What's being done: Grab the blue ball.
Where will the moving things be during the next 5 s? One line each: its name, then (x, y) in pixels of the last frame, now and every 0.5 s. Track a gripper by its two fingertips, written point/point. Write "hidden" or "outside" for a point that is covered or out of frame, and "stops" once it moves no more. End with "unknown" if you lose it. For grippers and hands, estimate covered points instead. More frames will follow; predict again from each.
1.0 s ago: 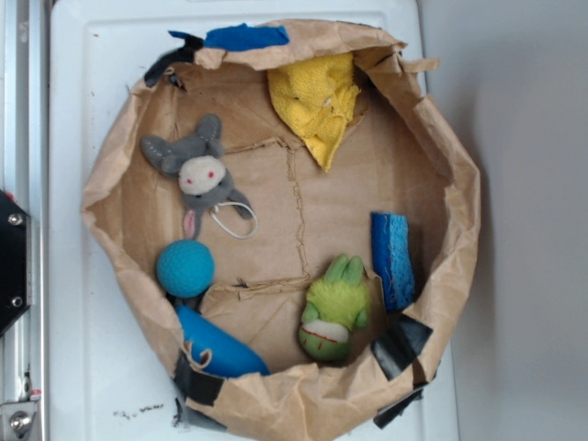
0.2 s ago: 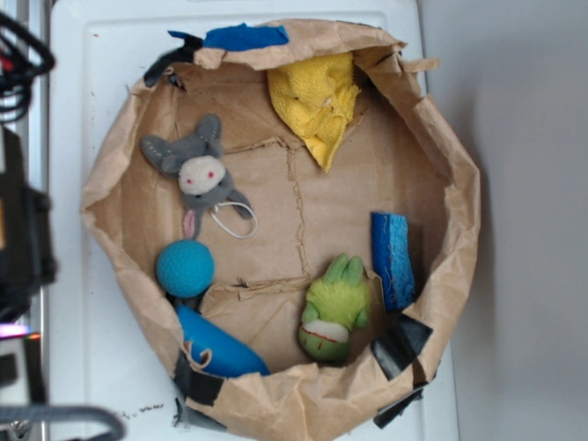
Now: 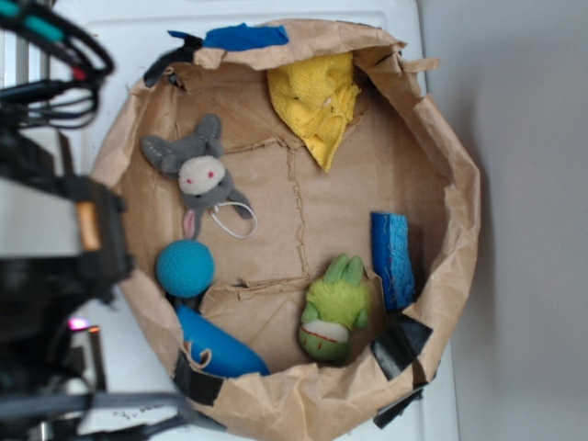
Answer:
robot's right gripper: (78, 189)/(101, 331) (192, 148)/(215, 261) (209, 138)/(220, 251) (209, 138)/(221, 251) (212, 149)/(229, 248) (219, 161)/(246, 250) (198, 160)/(220, 248) (179, 171)/(208, 257) (177, 202)/(209, 285) (175, 183)/(207, 262) (158, 190)/(199, 266)

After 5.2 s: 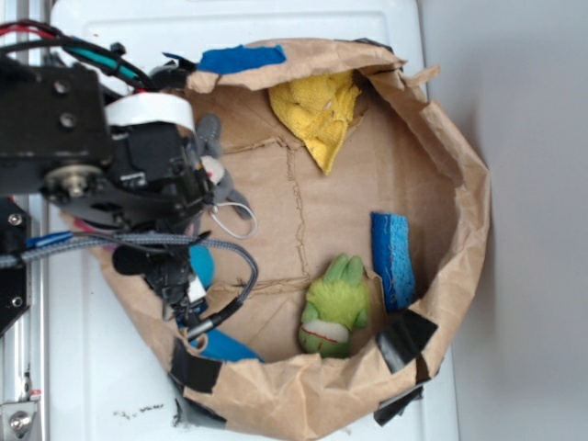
blue ball: (185, 268) (185, 268) hidden (185, 268) hidden (158, 254) (159, 254) (166, 260) (177, 253) (185, 224) (210, 190)
robot's right gripper: (146, 198)/(190, 275) (169, 224)/(218, 296) (190, 214)/(237, 282) (187, 202)/(230, 268) (155, 196)/(185, 260) (164, 211)/(181, 244) (170, 217)/(182, 239) (178, 224)/(189, 245) (209, 214)/(220, 236) (211, 197)/(220, 221) (251, 154)/(257, 184)

